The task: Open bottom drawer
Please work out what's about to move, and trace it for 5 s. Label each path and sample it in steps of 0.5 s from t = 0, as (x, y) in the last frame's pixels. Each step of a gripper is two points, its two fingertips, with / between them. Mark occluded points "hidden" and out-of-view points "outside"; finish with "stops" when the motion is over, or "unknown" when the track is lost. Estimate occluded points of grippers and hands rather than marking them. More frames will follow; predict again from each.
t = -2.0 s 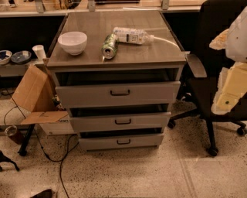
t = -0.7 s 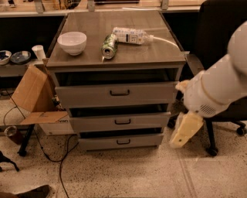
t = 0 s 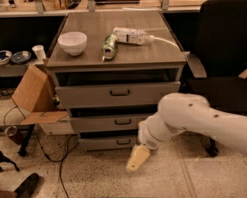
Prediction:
robot gripper with yellow fingers: (129, 170)/(139, 125) (120, 165)/(133, 122) (119, 163)/(134, 120) (107, 156)/(120, 119) (94, 149)/(106, 118) (94, 154)/(104, 124) (96, 159)/(107, 130) (97, 163)/(108, 134) (95, 163)/(107, 134) (95, 164)/(106, 136) (93, 161)/(105, 134)

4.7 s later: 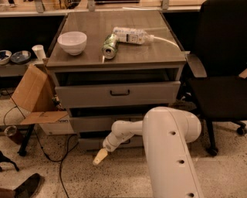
robot gripper with yellow fingers: (95, 164)/(105, 135) (92, 160)/(105, 134) (90, 159)/(104, 134) (90, 158)/(104, 135) (89, 156)/(105, 134) (89, 155)/(104, 134) (88, 155)/(104, 134) (88, 155)/(103, 134) (89, 156)/(104, 134) stops

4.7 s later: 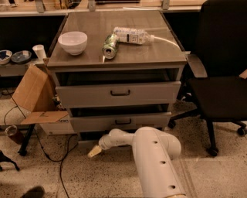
gray drawer with black handle: (122, 142) (122, 142) (122, 143) (122, 143) (122, 144) (122, 145) (122, 146) (122, 147) (122, 147) stops
robot gripper with yellow fingers: (89, 156)/(104, 135) (90, 158)/(105, 135) (91, 159)/(105, 136) (92, 160)/(105, 137) (92, 162)/(106, 138) (93, 164)/(106, 140) (94, 166)/(106, 142) (94, 168)/(107, 143) (94, 170)/(107, 144) (95, 172)/(107, 146) (96, 174)/(108, 147)

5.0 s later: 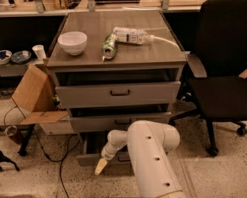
gray drawer with black handle: (122, 149) (123, 152) (123, 154) (123, 157) (123, 157) (123, 157) (123, 158) (123, 159) (123, 159) (123, 162) (124, 164)
robot gripper with yellow fingers: (96, 174)/(108, 147) (100, 175)/(109, 152) (103, 177)/(111, 157) (106, 179)/(112, 161) (106, 179)/(112, 161) (108, 184)/(114, 162) (110, 190)/(116, 164) (111, 196)/(117, 167) (112, 196)/(117, 169) (113, 196)/(118, 172) (115, 196)/(118, 175)

